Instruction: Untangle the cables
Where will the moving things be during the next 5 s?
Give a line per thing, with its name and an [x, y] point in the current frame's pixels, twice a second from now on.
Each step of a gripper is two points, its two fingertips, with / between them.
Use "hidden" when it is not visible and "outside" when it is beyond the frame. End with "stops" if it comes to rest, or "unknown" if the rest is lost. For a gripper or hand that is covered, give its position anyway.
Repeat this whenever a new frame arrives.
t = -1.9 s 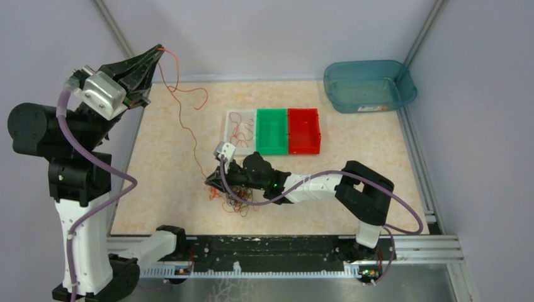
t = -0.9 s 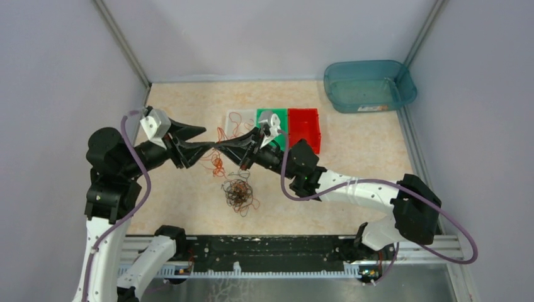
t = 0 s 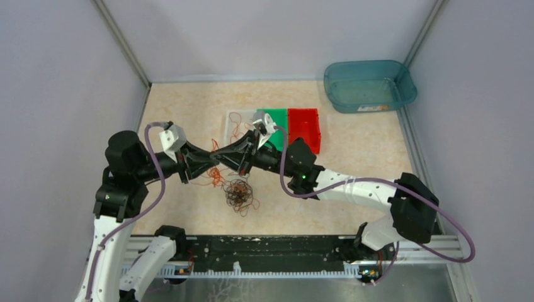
long orange cable: [214, 169] [214, 163] [213, 159] [212, 161] [214, 164] [214, 163] [208, 152] [214, 161] [215, 166] [209, 172] [203, 169]
short orange cable: [215, 176] [215, 169] [214, 164] [212, 167] [215, 170] [214, 169] [210, 159] [215, 166] [215, 172] [208, 182] [203, 180]
robot's left gripper: [217, 155]/[219, 160] [216, 152]/[216, 152] [210, 135]/[210, 135] [214, 140]/[214, 140] [216, 144]/[216, 144] [213, 139]/[213, 139] [204, 125]/[204, 125] [213, 139]/[213, 139] [216, 145]/[216, 145] [215, 142]/[215, 142] [211, 132]/[211, 132]
robot's right gripper: [210, 154]/[210, 154] [212, 167]/[217, 152] [229, 189]/[231, 175] [213, 173]/[217, 158] [207, 171]/[208, 159] [203, 176]/[203, 174] [211, 190]/[212, 183] [223, 169]/[221, 145] [214, 173]/[209, 159] [203, 172]/[202, 169] [198, 184]/[198, 181]

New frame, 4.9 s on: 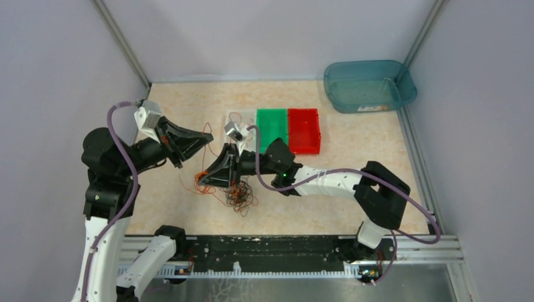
long orange cable: [204, 171] [202, 156] [178, 135] [154, 124] [184, 127] [195, 138] [192, 144] [193, 143] [197, 139] [191, 122] [175, 121]
short orange cable: [203, 182] [207, 168] [185, 146] [158, 134] [190, 137] [200, 146] [196, 152] [198, 152] [204, 143] [217, 135] [238, 157]
medium orange cable: [240, 198] [240, 199] [241, 199] [243, 202] [244, 212] stops
robot's left gripper: [212, 134]/[212, 134] [196, 112]/[196, 112] [174, 89]/[174, 89] [135, 58]/[135, 58] [166, 68]/[166, 68] [179, 89]/[179, 89] [182, 95]/[182, 95] [182, 97]/[182, 97] [178, 93]/[178, 93] [157, 70]/[157, 70] [115, 42]/[115, 42]
robot's right gripper: [197, 182]/[197, 179] [207, 191]/[208, 190] [225, 202]/[225, 201] [245, 204]/[245, 204] [240, 189]/[249, 174] [221, 164]/[230, 144] [200, 161]/[204, 141] [195, 145]/[200, 133] [210, 136]/[210, 135] [234, 138]/[234, 138] [252, 153]/[252, 152]

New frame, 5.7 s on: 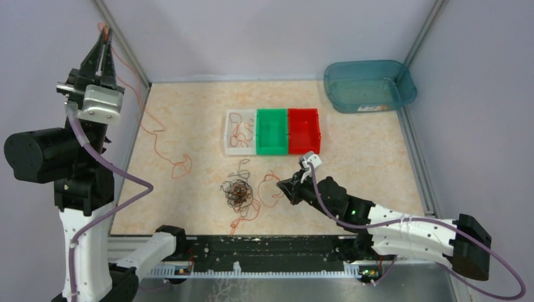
long orange cable: [150, 121] [187, 112] [224, 103] [237, 111] [241, 121] [242, 125] [243, 130] stops
short orange cable: [270, 189] [276, 181] [282, 174] [286, 169] [288, 166] [287, 165] [286, 164] [282, 152] [263, 132] [243, 116] [241, 138]
robot's left gripper: [109, 25]/[109, 25] [178, 23]/[178, 23] [213, 24]/[213, 24] [233, 52]/[233, 52] [243, 61]/[243, 61] [249, 96]/[249, 96] [245, 102]/[248, 110] [241, 103]/[246, 116] [216, 99]/[225, 119] [198, 96]/[212, 110] [193, 92]/[209, 107]
robot's right gripper: [278, 182]/[278, 182] [282, 175]/[282, 175] [288, 169]/[289, 169] [293, 163]/[294, 163] [294, 160]/[295, 160] [295, 160]/[295, 160] [292, 160]/[293, 159] [289, 151]/[289, 151] [263, 127]/[263, 127] [242, 109]/[243, 109] [238, 133]/[245, 130]

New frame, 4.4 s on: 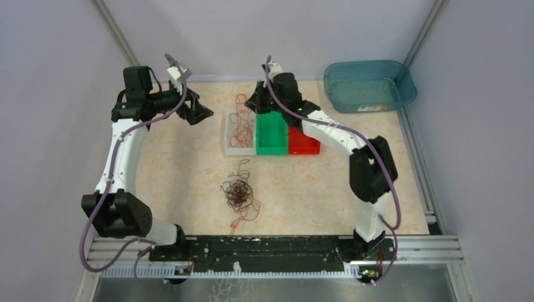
long orange cable: [244, 128] [244, 130] [244, 129] [244, 128] [244, 130] [243, 131] [243, 132] [242, 133] [239, 135] stops
short orange cable: [243, 113] [241, 137] [242, 135] [242, 134] [242, 135] [242, 136] [242, 137] stops
robot's left gripper: [200, 97]/[213, 111] [193, 93]/[209, 107] [190, 92]/[206, 105] [188, 88]/[204, 102] [188, 89]/[204, 102] [187, 90]/[203, 103] [183, 91]/[200, 104] [179, 90]/[195, 102] [175, 89]/[192, 101] [174, 90]/[191, 101] [176, 94]/[192, 105]
robot's right gripper: [245, 104]/[246, 104] [241, 132]/[243, 131] [234, 103]/[251, 98] [255, 105]/[272, 104] [252, 104]/[266, 105] [249, 107]/[260, 108] [246, 109]/[251, 109] [248, 107]/[248, 107] [235, 108]/[235, 108] [238, 129]/[238, 129] [240, 133]/[242, 133]

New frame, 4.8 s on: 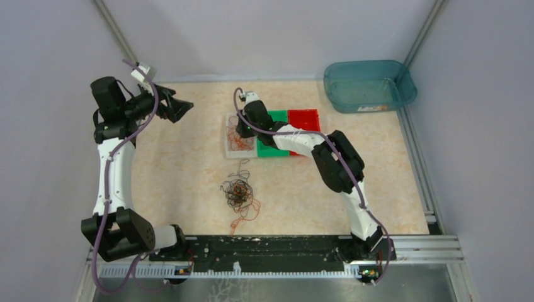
medium orange cable: [244, 211] [244, 211] [244, 211] [244, 211] [243, 210] [242, 207] [236, 192] [219, 175] [210, 176] [209, 167] [198, 152]
dark cable bundle: [238, 191] [238, 191] [238, 191] [238, 191] [238, 191] [238, 191] [240, 192] [239, 195] [233, 193] [228, 192] [228, 185]
robot's left gripper: [175, 92]/[192, 103] [176, 98]/[193, 108] [174, 102]/[191, 112] [172, 107]/[190, 118] [173, 108]/[191, 121] [180, 113]/[195, 127] [194, 130]/[203, 149] [204, 139]/[208, 164] [214, 149]/[217, 176] [223, 151]/[223, 151] [216, 138]/[216, 138]
robot's right gripper: [237, 130]/[237, 130] [234, 126]/[243, 123] [243, 123]/[263, 113] [258, 200]/[270, 185] [255, 208]/[260, 201] [257, 197]/[257, 196] [247, 168]/[247, 168] [225, 146]/[225, 146] [211, 142]/[211, 142] [205, 144]/[206, 143] [237, 169]/[245, 149]

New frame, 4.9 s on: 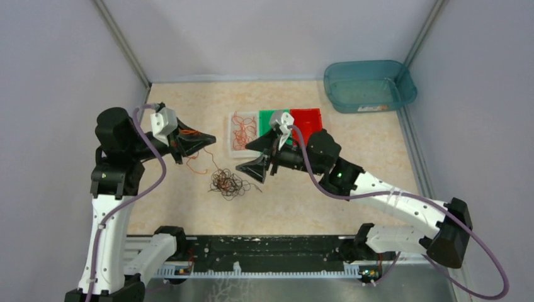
medium orange cable: [199, 153] [198, 151] [190, 143] [178, 127] [186, 109] [215, 103] [236, 110] [243, 123] [245, 133] stops
dark cable bundle: [228, 184] [226, 194] [230, 193] [238, 197] stops
robot's left gripper: [216, 139]/[216, 139] [216, 136]/[216, 136] [210, 126]/[210, 126] [191, 94]/[191, 94] [192, 69]/[192, 69] [228, 72]/[228, 72] [245, 88]/[245, 88] [247, 100]/[247, 100] [246, 116]/[251, 124] [240, 93]/[253, 110] [197, 90]/[214, 106]
robot's right gripper: [235, 166]/[244, 146] [211, 181]/[217, 161] [211, 182]/[216, 172] [234, 196]/[240, 187] [235, 182]/[250, 164] [260, 162]/[279, 150] [273, 155]/[294, 147] [275, 155]/[296, 147] [276, 150]/[298, 143] [272, 151]/[294, 144] [240, 184]/[252, 167]

